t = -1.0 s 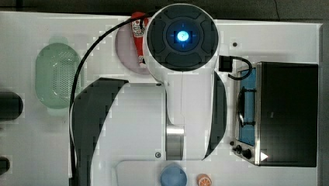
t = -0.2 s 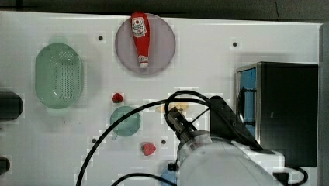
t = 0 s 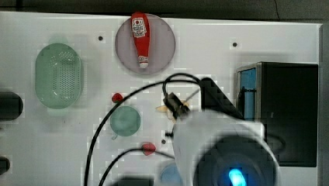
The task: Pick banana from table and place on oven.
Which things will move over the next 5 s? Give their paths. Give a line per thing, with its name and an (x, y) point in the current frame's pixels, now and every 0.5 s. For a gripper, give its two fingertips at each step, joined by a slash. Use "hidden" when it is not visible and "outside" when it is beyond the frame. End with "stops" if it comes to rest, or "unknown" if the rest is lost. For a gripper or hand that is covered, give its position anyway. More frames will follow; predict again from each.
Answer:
peeled toy banana: (174, 109) (174, 109) (174, 109) (174, 109) hidden hidden hidden (233, 104) hidden hidden hidden
gripper: (200, 135)/(177, 105) (184, 119)/(167, 100) (181, 119)/(167, 102) (180, 117)/(167, 102) (176, 114)/(170, 107) (180, 110)/(173, 102) (186, 114)/(178, 104) (228, 112)/(220, 99) (288, 121)/(281, 111) (301, 136)/(290, 126) (311, 124)/(286, 107)

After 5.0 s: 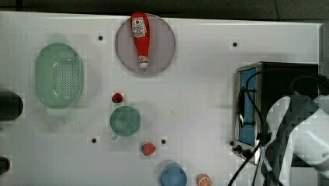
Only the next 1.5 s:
gripper: (311, 123)/(286, 107) (298, 123)/(271, 103) (221, 107)/(195, 80) (179, 111)/(153, 86)

